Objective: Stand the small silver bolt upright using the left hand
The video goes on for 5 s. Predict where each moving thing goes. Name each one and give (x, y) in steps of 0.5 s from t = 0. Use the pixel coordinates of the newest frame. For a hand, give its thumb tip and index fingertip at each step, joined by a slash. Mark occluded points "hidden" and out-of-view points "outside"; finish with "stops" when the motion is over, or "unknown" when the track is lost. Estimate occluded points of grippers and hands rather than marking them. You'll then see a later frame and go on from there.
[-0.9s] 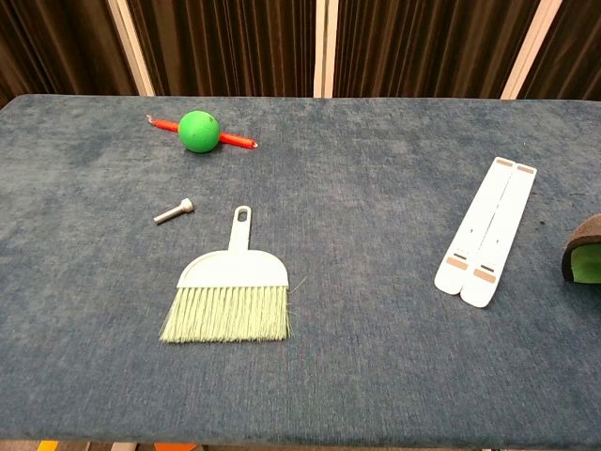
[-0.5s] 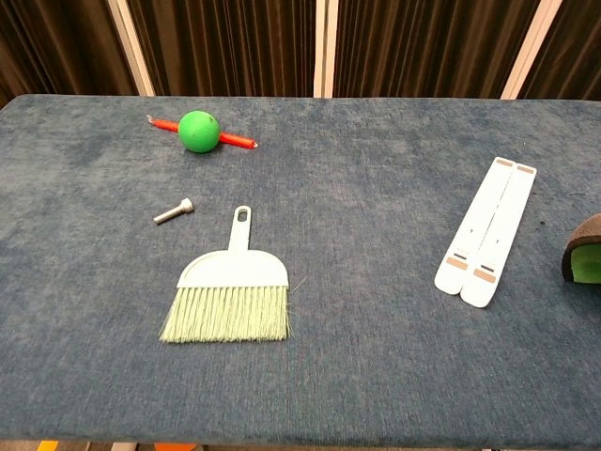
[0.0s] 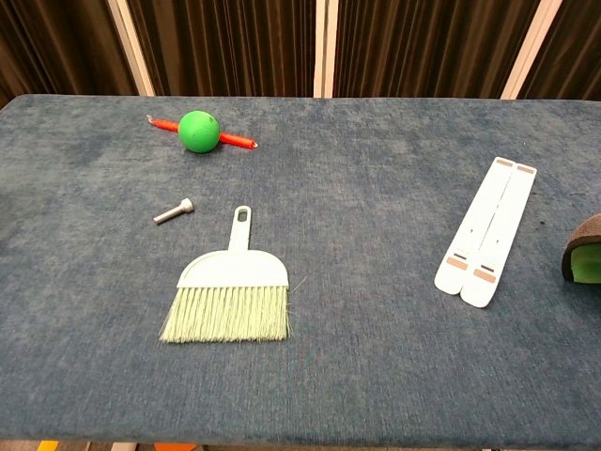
small silver bolt: (175, 210) (175, 210) (175, 210) (173, 208) (167, 194) (165, 188) (165, 188) (166, 188) (167, 186) (156, 182) (157, 179)
left hand: outside (90, 191)/(111, 137) (136, 212)/(153, 164) (167, 221)/(181, 183) (151, 203)/(161, 175) (148, 198)/(155, 177) (154, 198)/(156, 183) (156, 201)/(154, 189) (154, 194)/(154, 184) (142, 182)/(144, 171) (145, 176)/(147, 164)

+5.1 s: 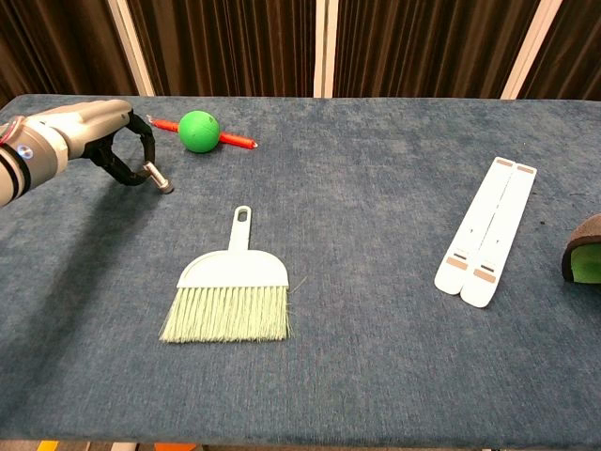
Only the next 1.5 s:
left hand: (147, 175)/(150, 163) (151, 169)/(160, 161) (131, 153)/(142, 125) outside

